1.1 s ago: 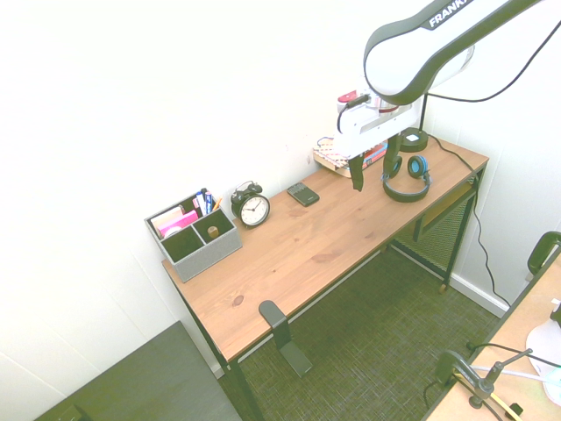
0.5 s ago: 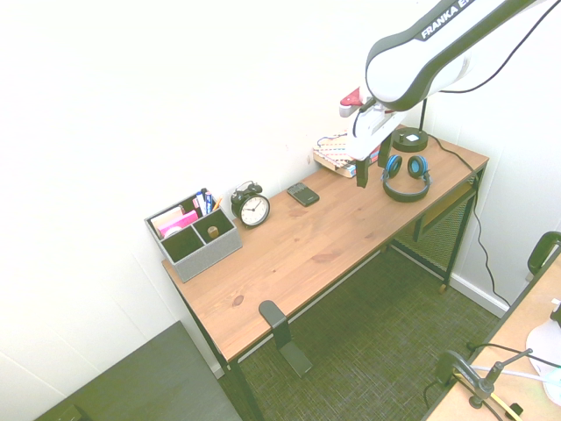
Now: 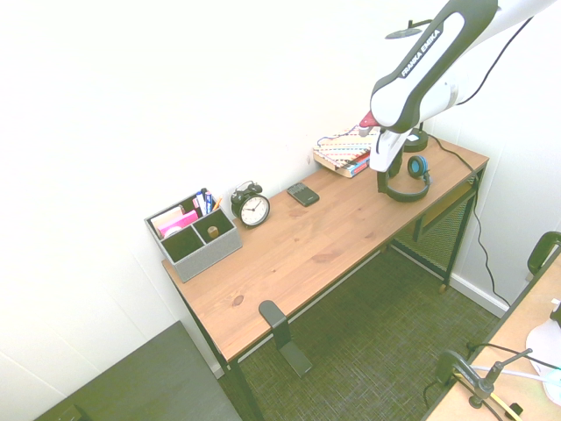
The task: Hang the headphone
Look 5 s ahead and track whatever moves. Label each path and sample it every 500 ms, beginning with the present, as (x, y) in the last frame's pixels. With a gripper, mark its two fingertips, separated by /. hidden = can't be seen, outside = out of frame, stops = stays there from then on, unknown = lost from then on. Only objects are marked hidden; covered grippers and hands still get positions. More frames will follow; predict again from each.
black and blue headphones: (406, 178) (406, 178) (406, 178) (407, 180) (409, 182) (394, 200) (379, 218) (361, 267) (343, 321) (324, 370) (293, 361)
robot gripper: (382, 192)/(394, 173) (389, 199)/(401, 181) (396, 205)/(409, 189) (397, 204)/(407, 194) (398, 203)/(403, 198) (373, 220)/(379, 217) (349, 238)/(354, 235) (328, 284)/(333, 282) (308, 335)/(313, 332) (288, 382)/(293, 379) (266, 371)/(278, 364)

